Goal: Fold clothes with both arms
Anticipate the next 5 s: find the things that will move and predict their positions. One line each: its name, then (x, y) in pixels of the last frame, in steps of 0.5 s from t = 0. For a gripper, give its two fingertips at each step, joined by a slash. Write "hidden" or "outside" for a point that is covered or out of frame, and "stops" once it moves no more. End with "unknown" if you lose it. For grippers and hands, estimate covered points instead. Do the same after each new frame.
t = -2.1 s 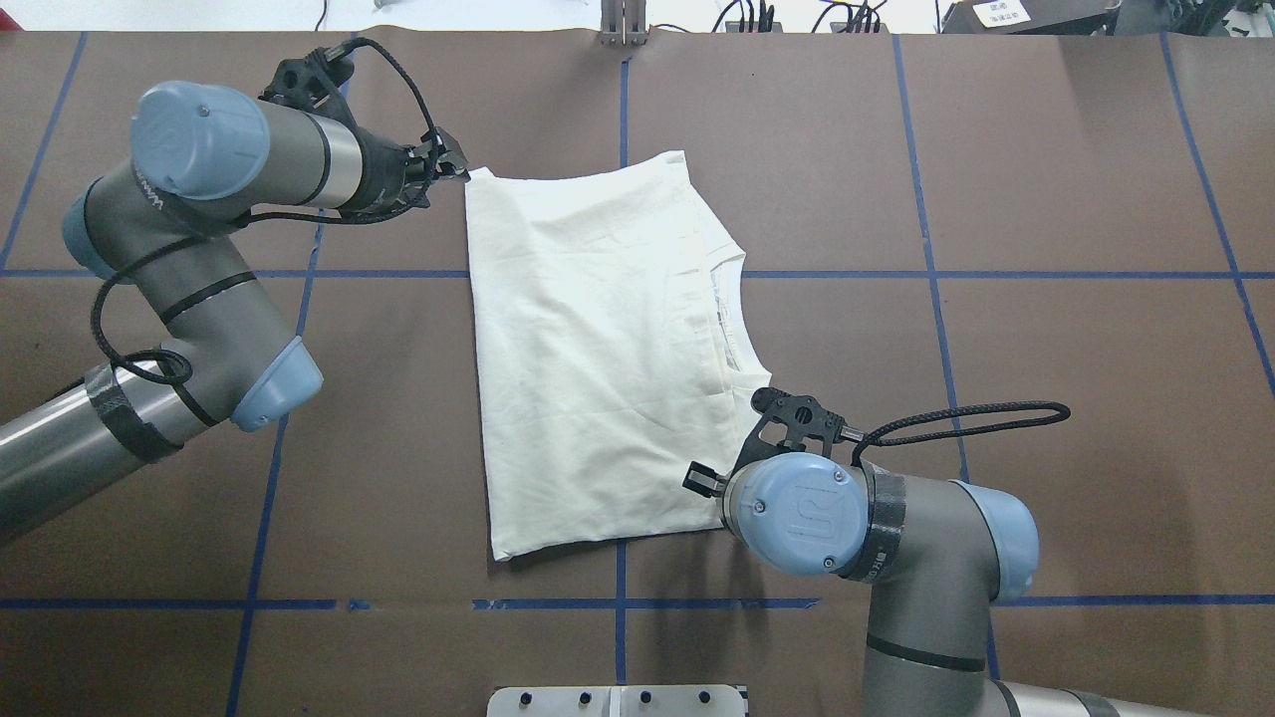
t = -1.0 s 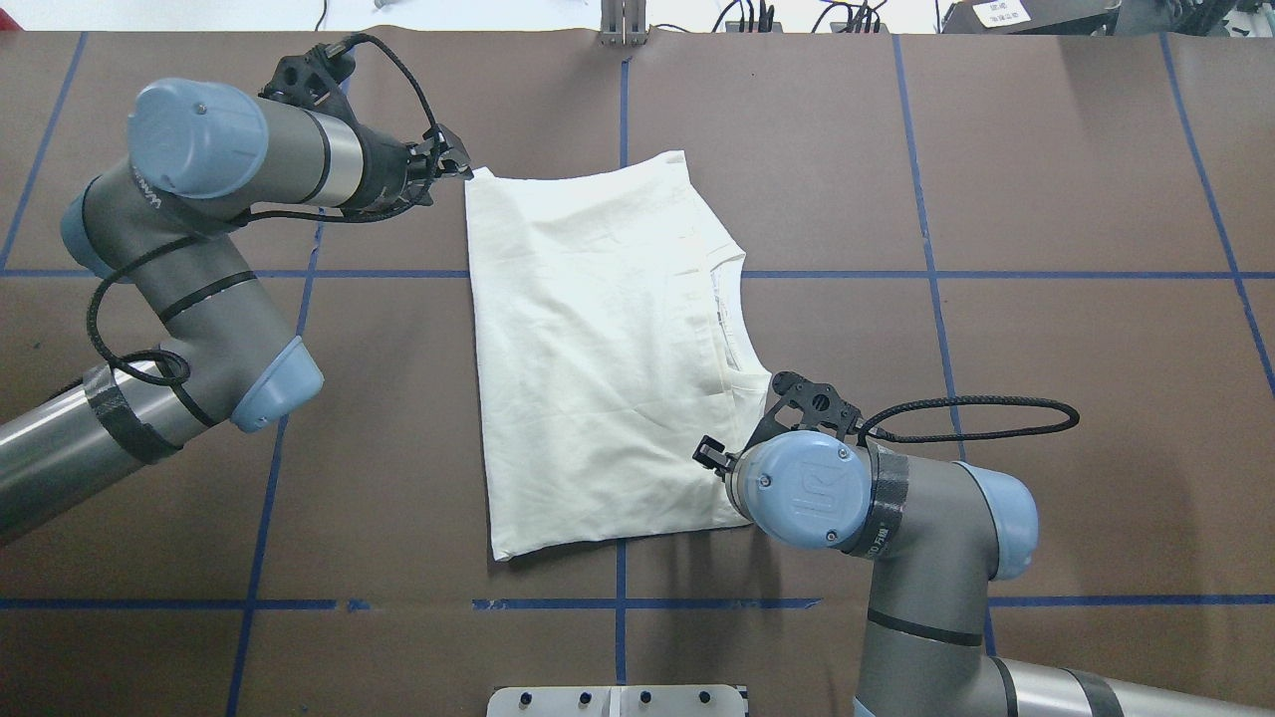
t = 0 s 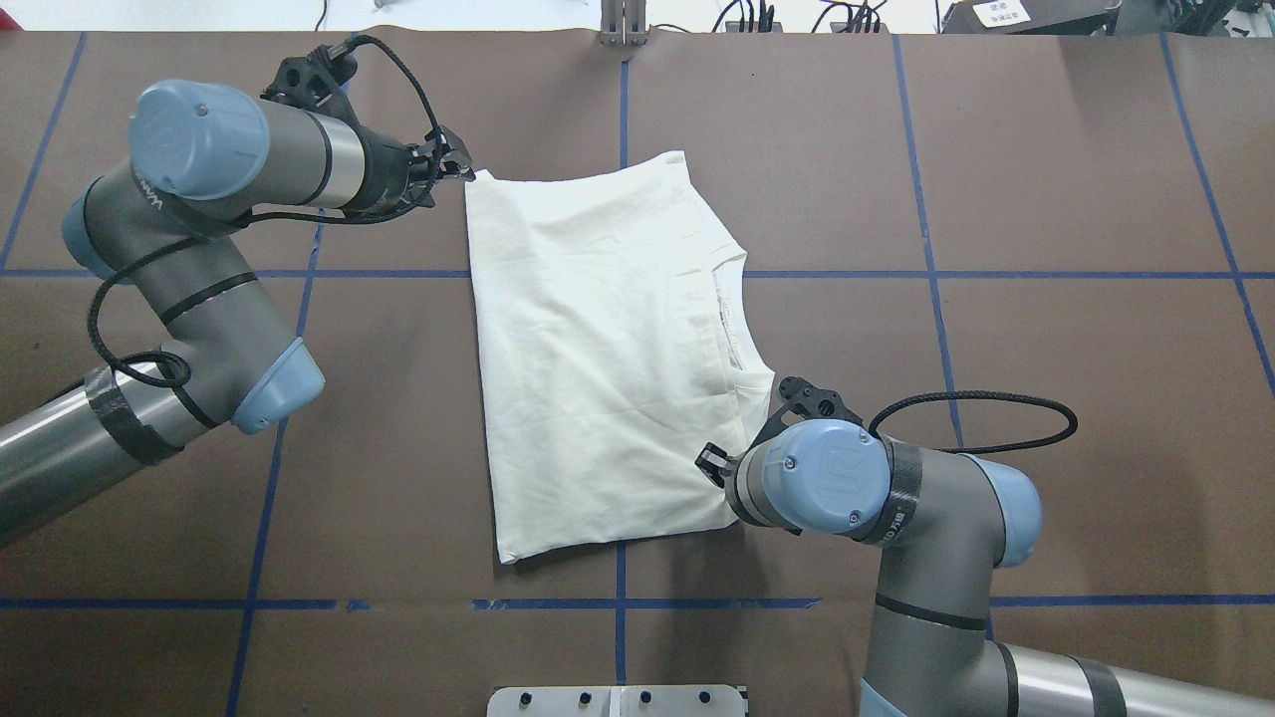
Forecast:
white T-shirt: (612, 356) (616, 370) (620, 382) (620, 382) (620, 382) (620, 383) (622, 390) (622, 395) (622, 363) (621, 346) (611, 329)
robot's left gripper: (435, 201)/(473, 177) (456, 271)/(490, 242) (478, 468)/(512, 434) (488, 559)/(522, 527) (479, 584)/(514, 551) (488, 585)/(504, 570) (503, 590)/(504, 589) (510, 600)/(511, 599) (488, 340)/(489, 339) (483, 271)/(484, 270) (481, 240)/(482, 240)
robot's right gripper: (734, 493)/(736, 494) (733, 502)/(735, 504) (727, 528)/(729, 530) (727, 531)/(729, 532) (727, 531)/(728, 533) (726, 531)/(728, 532) (725, 541)/(727, 542) (735, 556)/(737, 557) (730, 356)/(731, 358) (706, 271)/(707, 272) (690, 257)/(691, 258)

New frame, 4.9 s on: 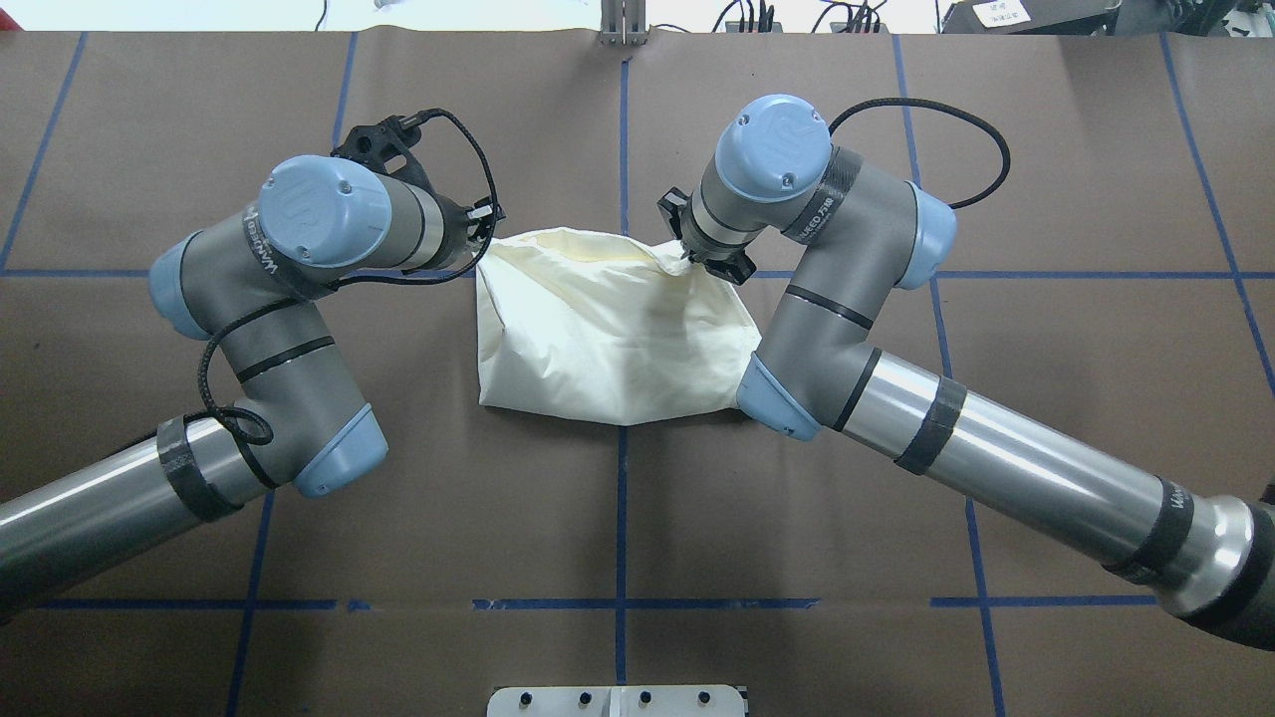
robot's left gripper: (480, 244)/(481, 244) (473, 230)/(491, 221) (448, 286)/(450, 285) (486, 318)/(487, 318) (506, 389)/(506, 389) (497, 436)/(497, 436) (500, 380)/(500, 380) (546, 368)/(547, 368) (512, 392)/(512, 392) (499, 391)/(499, 390) (561, 391)/(561, 390)
robot's right gripper: (691, 258)/(692, 259) (690, 252)/(691, 253) (690, 252)/(691, 253) (687, 251)/(688, 252) (687, 251)/(688, 252) (688, 249)/(690, 250) (688, 246)/(691, 249) (688, 206)/(733, 242) (702, 200)/(759, 243) (711, 197)/(769, 242) (727, 193)/(784, 239)

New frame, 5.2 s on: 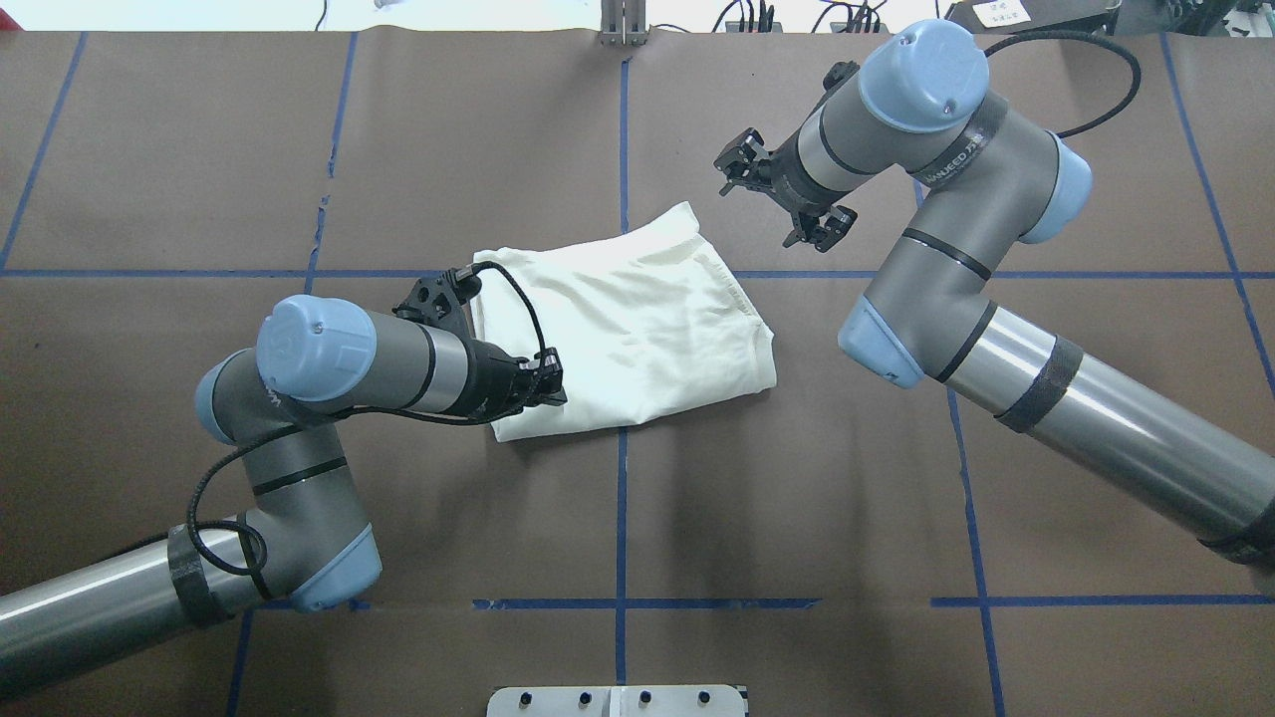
white T-shirt: (620, 331) (612, 338) (603, 343) (593, 348) (586, 351) stops
robot's left gripper: (565, 406)/(565, 406) (534, 424)/(534, 424) (514, 426)/(514, 426) (486, 419)/(487, 419) (469, 418)/(469, 418) (454, 410)/(454, 410) (398, 390)/(398, 390) (252, 334)/(253, 334) (27, 251)/(28, 251) outside outside
robot's right gripper: (728, 193)/(786, 240) (727, 192)/(785, 239) (727, 190)/(785, 237) (727, 189)/(785, 236) (726, 188)/(785, 236) (725, 189)/(783, 237) (739, 191)/(797, 238) (855, 209)/(919, 243) (1028, 223)/(1101, 237) (1220, 232)/outside outside

